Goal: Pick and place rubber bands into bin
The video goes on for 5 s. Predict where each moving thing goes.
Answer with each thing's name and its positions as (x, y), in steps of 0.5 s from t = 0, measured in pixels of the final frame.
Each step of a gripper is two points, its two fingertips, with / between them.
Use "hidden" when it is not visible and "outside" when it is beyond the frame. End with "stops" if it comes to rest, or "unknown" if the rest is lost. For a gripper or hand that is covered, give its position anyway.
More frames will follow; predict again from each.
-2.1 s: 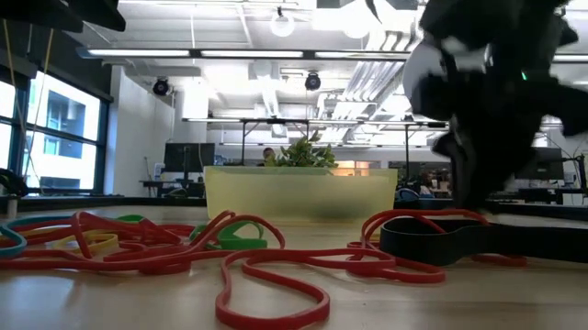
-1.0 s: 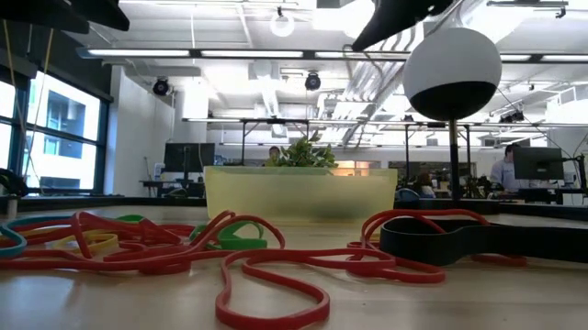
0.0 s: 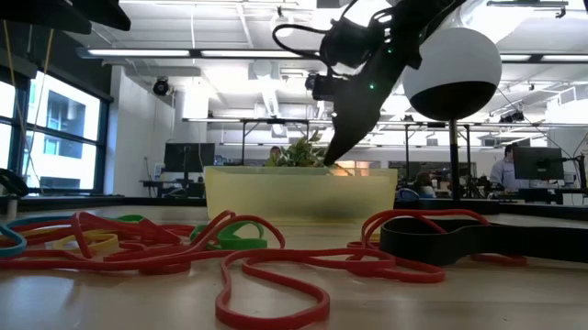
robot's left gripper: (125, 7)/(89, 9) (117, 9)/(75, 10) outside outside outside outside outside outside outside outside (106, 86)/(106, 86)
robot's right gripper: (326, 164)/(326, 164) (322, 155)/(321, 159) (321, 117)/(312, 123) (335, 92)/(323, 100) (342, 92)/(330, 99) (343, 92)/(330, 99) (340, 94)/(329, 100) (340, 95)/(328, 101) (341, 96)/(329, 102) (342, 95)/(330, 101) (350, 63)/(338, 70)

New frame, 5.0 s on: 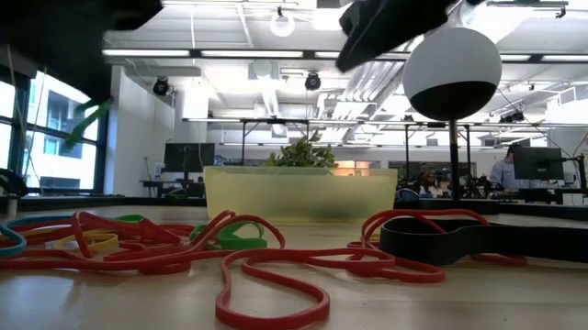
green rubber band: (87, 122) (209, 102) (253, 128) (258, 152) (260, 163) hidden hidden hidden hidden hidden hidden
wide black rubber band: (485, 241) (485, 241) (485, 241) (485, 241) (485, 241) (485, 241) (485, 241) (485, 241) (485, 241) (486, 239) (487, 217)
red rubber band: (443, 238) (443, 238) (443, 238) (443, 238) (443, 238) (443, 238) (443, 238) (443, 238) (443, 238) (445, 237) (453, 230)
robot's left gripper: (106, 86)/(106, 86) (223, 67)/(223, 67) (265, 107)/(265, 107) (261, 141)/(261, 141) (266, 142)/(260, 147) (266, 137)/(254, 142) (206, 119)/(187, 123) (171, 58)/(150, 61) (141, 20)/(121, 22) stops
robot's right gripper: (350, 63)/(338, 70) (393, 14)/(377, 22) (437, 12)/(419, 20) (435, 11)/(418, 19) (418, 22)/(406, 30) (453, 89)/(436, 99) (513, 148)/(489, 159) (542, 207)/(512, 208) (552, 241)/(522, 237) (539, 257)/(537, 257) (498, 197)/(497, 197)

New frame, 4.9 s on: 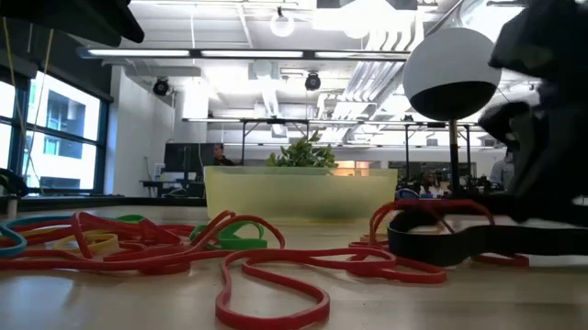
wide black rubber band: (489, 231) (478, 160) (423, 140) (369, 120) (319, 112) (312, 155) (314, 173) hidden hidden hidden hidden
red rubber band: (448, 232) (470, 225) (465, 231) (459, 237) (455, 243) stops
robot's left gripper: (139, 20)/(119, 23) (138, 24)/(118, 27) (127, 69)/(108, 74) (126, 78)/(108, 84) (138, 61)/(121, 66) (140, 57)/(123, 63) (140, 57)/(123, 63) (141, 55)/(125, 60) (100, 77)/(71, 82) (136, 149)/(111, 154) (141, 184)/(119, 189)
robot's right gripper: (508, 216)/(506, 216) (436, 99)/(436, 99) (369, 35)/(369, 35) (346, 50)/(346, 50) (319, 85)/(319, 85) (309, 146)/(309, 146) (313, 159)/(313, 159) (325, 168)/(324, 164) (318, 145)/(314, 143) (339, 110)/(328, 112) (391, 70)/(381, 68)

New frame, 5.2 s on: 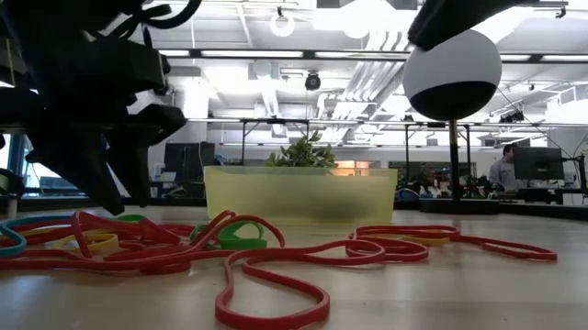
green rubber band: (125, 222) (127, 221) (133, 218) (157, 203) (225, 153) (258, 145) (261, 171) hidden hidden hidden hidden
robot's left gripper: (143, 190)/(121, 195) (143, 204)/(123, 211) (136, 211)/(135, 211) (178, 173)/(177, 173) (239, 102)/(239, 102) (268, 121)/(268, 121) (263, 151)/(263, 151) (269, 163)/(267, 165) (277, 146)/(268, 150) (223, 76)/(205, 77) (125, 49)/(102, 52)
robot's right gripper: (418, 48)/(409, 46) outside/(460, 2) outside outside outside outside outside outside (463, 34)/(456, 33) (460, 208)/(450, 202) (427, 227)/(416, 224)

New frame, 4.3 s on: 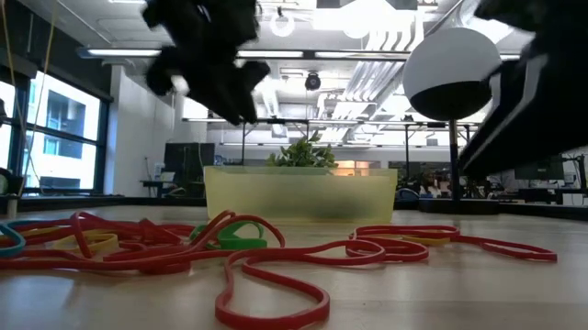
red rubber band: (455, 243) (456, 243) (457, 244) (458, 244) (447, 224) (429, 180) (408, 155) (391, 139) (397, 150) (415, 187) (435, 230)
red rubber band: (393, 246) (394, 246) (394, 246) (394, 246) (396, 229) (410, 182) (413, 170) (408, 173) (409, 193) (409, 216) (404, 231)
yellow rubber band: (404, 239) (406, 238) (408, 236) (410, 235) (402, 213) (398, 187) (420, 194) (416, 207) (418, 221) (420, 231) (419, 235)
robot's left gripper: (251, 112)/(237, 113) (162, 44)/(138, 46) (105, 54)/(81, 56) (107, 54)/(84, 56) (107, 54)/(84, 56) (110, 53)/(87, 56) (110, 53)/(87, 56) (111, 53)/(89, 56) (112, 53)/(91, 55) stops
robot's right gripper: (466, 174)/(457, 168) (436, 222)/(425, 217) (421, 231)/(415, 230) (427, 242)/(426, 242) (409, 207)/(409, 207) (400, 107)/(400, 107) (387, 71)/(387, 71) (392, 74)/(391, 74) (407, 92)/(407, 92) (411, 95)/(409, 96) (425, 148)/(420, 150)

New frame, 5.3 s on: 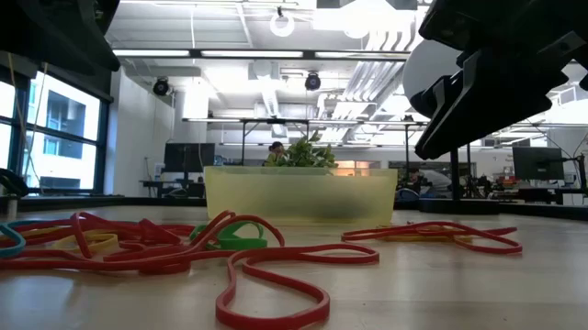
red rubber band: (441, 237) (441, 237) (441, 237) (441, 237) (422, 205) (404, 173) (386, 151) (372, 83) (347, 25) (320, 79) (312, 138)
red rubber band: (404, 233) (404, 233) (404, 233) (406, 233) (411, 227) (415, 222) (416, 215) (388, 222) (360, 236) stops
robot's right gripper: (425, 155)/(417, 157) (411, 225)/(397, 220) (411, 231)/(404, 228) (406, 230)/(406, 230) (380, 146)/(380, 146) (371, 72)/(371, 72) (378, 86)/(378, 86) outside outside (329, 41)/(329, 41) (316, 110)/(316, 110)

